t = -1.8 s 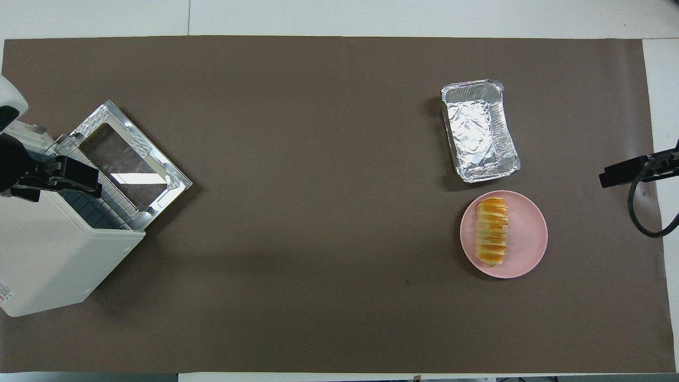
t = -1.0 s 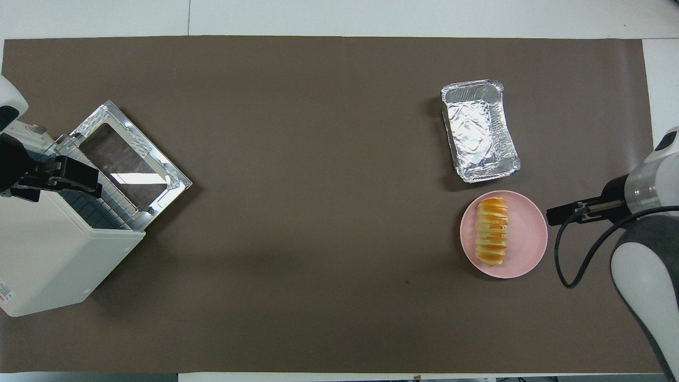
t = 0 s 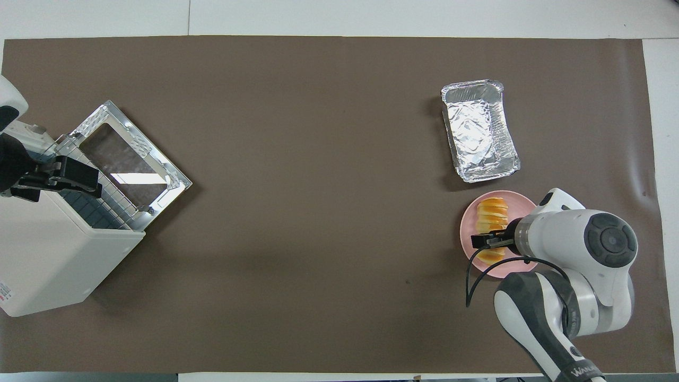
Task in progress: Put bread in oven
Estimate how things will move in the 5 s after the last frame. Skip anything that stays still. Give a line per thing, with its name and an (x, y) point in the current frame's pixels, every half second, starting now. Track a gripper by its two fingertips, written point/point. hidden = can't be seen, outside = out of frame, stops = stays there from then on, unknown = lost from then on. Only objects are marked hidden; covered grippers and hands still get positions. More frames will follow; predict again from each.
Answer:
golden ridged bread loaf: (492, 230) (492, 230) (492, 229) (493, 222) (511, 188) (503, 146) (487, 122) (470, 126) (468, 131) stops
robot's right gripper: (516, 232)/(478, 238) (513, 234)/(476, 240) (498, 235)/(485, 237) (493, 232)/(488, 232) (513, 198)/(508, 199) (513, 142)/(507, 143) (490, 126)/(485, 127) (477, 130)/(473, 132) (481, 133)/(466, 138) (510, 118)/(474, 130) (523, 110)/(487, 121)

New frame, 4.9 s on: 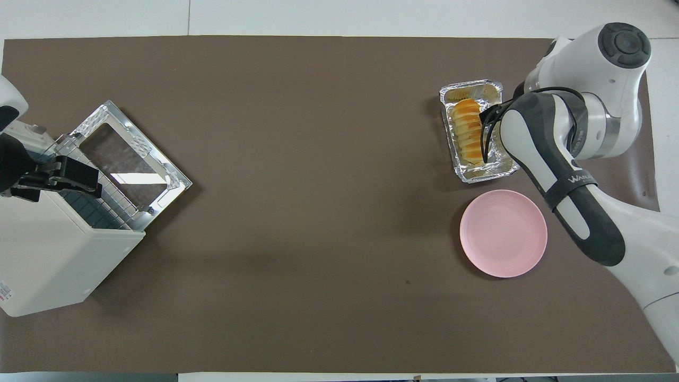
golden ridged bread loaf: (468, 132) (468, 132) (475, 132) (476, 132) (463, 127) (419, 131) (327, 154) (316, 166) stops
aluminium foil tray: (480, 131) (480, 131) (484, 131) (484, 131) (470, 126) (423, 130) (328, 153) (316, 166) stops
robot's right gripper: (523, 109)/(486, 121) (526, 113)/(494, 125) (509, 120)/(501, 123) (505, 120)/(504, 120) (491, 112)/(490, 112) (406, 127)/(405, 127) (354, 147)/(353, 147) (345, 162)/(345, 162) (349, 164)/(341, 163) (375, 160)/(338, 151) (499, 126)/(457, 115)

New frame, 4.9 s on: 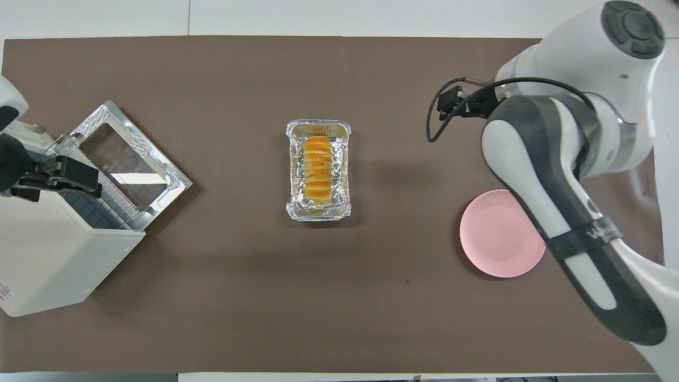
golden ridged bread loaf: (317, 168) (317, 168) (317, 168) (317, 168) (317, 168) hidden (317, 168) (318, 168) (320, 169) hidden (162, 131)
aluminium foil tray: (318, 170) (318, 170) (318, 170) (318, 170) (318, 170) (318, 170) (318, 170) (319, 170) (321, 170) (275, 151) (171, 134)
robot's left gripper: (94, 189)/(35, 194) (94, 189)/(35, 194) (95, 188)/(36, 192) (132, 173)/(73, 178) (278, 150)/(226, 151) (367, 166)/(325, 164) (368, 167)/(329, 164) (364, 171)/(336, 170) (348, 173)/(348, 173) (309, 145)/(308, 145) (205, 115)/(204, 115)
robot's right gripper: (480, 128)/(438, 116) (578, 137)/(532, 137) (643, 154)/(588, 158) (651, 185)/(595, 189) (655, 175)/(599, 181) stops

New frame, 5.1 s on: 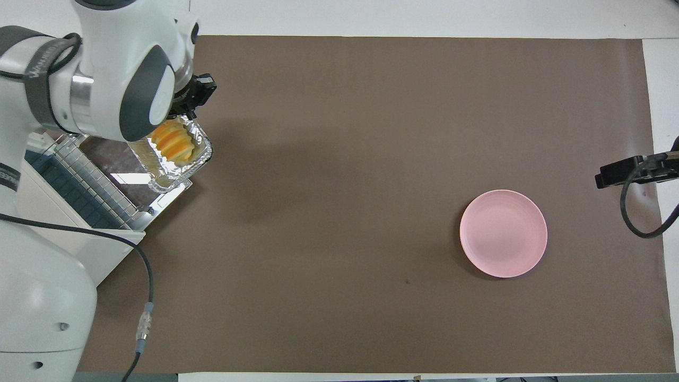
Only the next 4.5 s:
golden ridged bread loaf: (162, 131) (101, 153) (85, 174) (79, 183) (72, 188) stops
aluminium foil tray: (158, 132) (96, 156) (79, 172) (75, 178) stops
robot's left gripper: (191, 113)/(190, 113) (126, 133)/(125, 134) (110, 154)/(109, 155) (106, 165)/(105, 165) (95, 171)/(94, 172) (97, 165)/(77, 176) (87, 132)/(39, 151) (67, 148)/(10, 157) (94, 161)/(40, 167) (108, 183)/(51, 185)

